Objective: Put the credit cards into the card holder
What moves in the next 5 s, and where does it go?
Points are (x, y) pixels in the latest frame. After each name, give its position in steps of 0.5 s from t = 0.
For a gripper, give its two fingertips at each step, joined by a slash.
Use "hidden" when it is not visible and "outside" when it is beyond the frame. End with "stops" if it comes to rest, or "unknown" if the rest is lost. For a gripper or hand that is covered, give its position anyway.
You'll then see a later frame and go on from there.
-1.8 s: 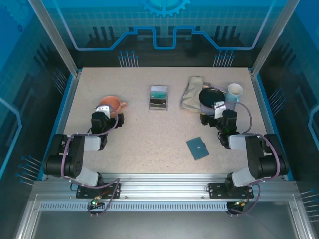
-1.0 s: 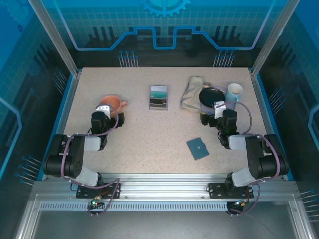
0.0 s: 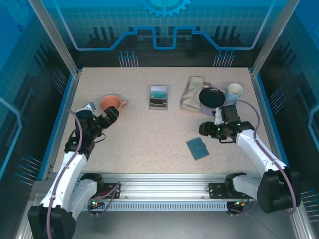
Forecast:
teal card holder wallet: (198, 148) (190, 148) (184, 147) (182, 148) (181, 147) (180, 147) stops
robot's left gripper: (103, 120)/(115, 110) (124, 127)/(135, 120) (135, 135)/(148, 128) (147, 142)/(160, 137) (154, 145)/(164, 140) (156, 145)/(164, 141) (162, 146)/(169, 142) (170, 145)/(177, 141) (173, 147)/(177, 145) (176, 143)/(176, 143) (176, 143)/(176, 143)
robot's right gripper: (201, 130)/(210, 133) (196, 151)/(203, 152) (179, 149)/(185, 151) (183, 149)/(188, 149) (175, 151)/(179, 152) (179, 149)/(183, 149) (183, 142)/(188, 143) (184, 147)/(188, 148) (185, 148)/(188, 148) (185, 145)/(189, 146) (180, 143)/(187, 145)

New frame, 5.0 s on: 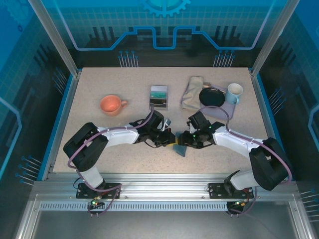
teal card holder wallet: (181, 144) (180, 145) (178, 146) (176, 147) (174, 147) stops
clear box of cards: (159, 98) (159, 98) (159, 98) (159, 98) (159, 98) (159, 98) (159, 98) (159, 98) (160, 100) (163, 113) (166, 121)
white credit card with black stripe: (159, 91) (159, 91) (159, 91) (159, 91) (159, 91) (159, 91) (159, 91) (159, 91) (161, 94) (166, 107) (169, 115)
robot's left gripper: (176, 143)/(176, 143) (174, 145)/(174, 144) (173, 145)/(173, 145) (168, 147)/(173, 145) (161, 143)/(171, 140) (158, 143)/(169, 141) (143, 110)/(156, 102) (146, 96)/(157, 86) (151, 98)/(160, 87) (157, 109)/(166, 99) (156, 119)/(167, 111)
robot's right gripper: (180, 143)/(187, 145) (190, 147)/(193, 148) (183, 144)/(194, 145) (187, 146)/(188, 146) (179, 141)/(180, 141) (178, 141)/(184, 142) (170, 101)/(182, 103) (163, 95)/(173, 100) (161, 95)/(169, 101) (165, 109)/(174, 115) (165, 122)/(175, 127)

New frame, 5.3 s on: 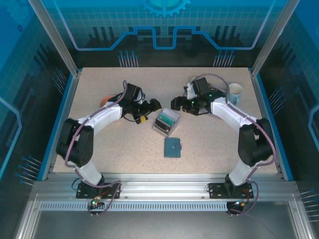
clear box of cards: (166, 122) (166, 122) (172, 122) stops
white credit card with black stripe: (170, 116) (170, 116) (177, 117) stops
robot's left gripper: (148, 119)/(160, 110) (155, 133)/(165, 122) (163, 127)/(173, 117) (161, 127)/(169, 121) (161, 127)/(168, 122) (162, 127)/(166, 124) stops
robot's right gripper: (172, 108)/(183, 110) (168, 109)/(178, 112) (175, 114)/(184, 119) (184, 110)/(195, 111) (180, 114)/(190, 110) (180, 116)/(190, 112) (180, 118)/(190, 113) (181, 116)/(188, 112) (181, 116)/(187, 113) (182, 115)/(187, 112) (183, 114)/(186, 112)

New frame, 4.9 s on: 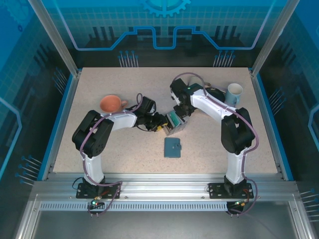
white credit card with black stripe: (178, 118) (178, 118) (178, 118) (178, 118) (178, 118) (179, 117) (179, 117) (183, 112) (180, 109) (177, 106) (178, 105)
robot's left gripper: (162, 127)/(166, 124) (161, 128)/(166, 124) (160, 127)/(166, 123) (161, 129)/(167, 125) (162, 128)/(167, 124) (162, 128)/(167, 124) (162, 128)/(167, 124) (160, 129)/(166, 124) (165, 113)/(173, 105) (176, 107)/(178, 104) (177, 105)/(177, 104)
robot's right gripper: (183, 114)/(186, 113) (183, 111)/(183, 111) (180, 113)/(187, 111) (179, 115)/(187, 112) (180, 115)/(185, 112) (181, 114)/(186, 111) (181, 113)/(184, 111) (182, 109)/(182, 109) (183, 107)/(183, 107) (180, 104)/(180, 104) (179, 104)/(180, 104)

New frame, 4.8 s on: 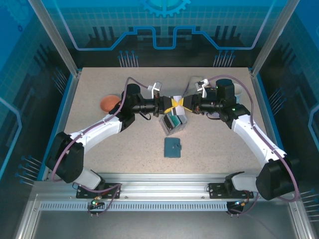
white credit card with black stripe: (177, 106) (178, 105) (179, 105) (183, 121) (176, 145) (183, 146) (186, 146) (183, 145) (180, 145) (177, 144) (175, 143)
robot's left gripper: (177, 105)/(177, 105) (177, 105)/(178, 103) (177, 104)/(177, 104) (164, 119)/(171, 112) (148, 138)/(159, 131) (152, 143)/(163, 137) (160, 145)/(169, 142) (163, 148)/(171, 145) (164, 148)/(173, 145) (163, 146)/(174, 142) (159, 146)/(173, 142)
robot's right gripper: (179, 103)/(181, 105) (181, 104)/(182, 104) (184, 104)/(184, 104) (187, 118)/(187, 118) (177, 142)/(177, 142) (190, 143)/(190, 143) (187, 143)/(187, 143) (185, 143)/(185, 143) (182, 142)/(182, 142) (180, 141)/(180, 141) (178, 141)/(178, 141)

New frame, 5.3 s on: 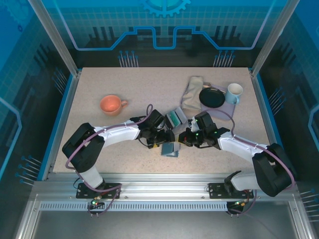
robot's left gripper: (159, 146)/(172, 142) (160, 145)/(173, 142) (158, 146)/(171, 143) (157, 147)/(170, 145) (156, 145)/(172, 143) (156, 144)/(172, 145) (157, 144)/(168, 145) (157, 142)/(167, 144) (152, 141)/(164, 142) (158, 137)/(173, 140) (156, 141)/(170, 146)

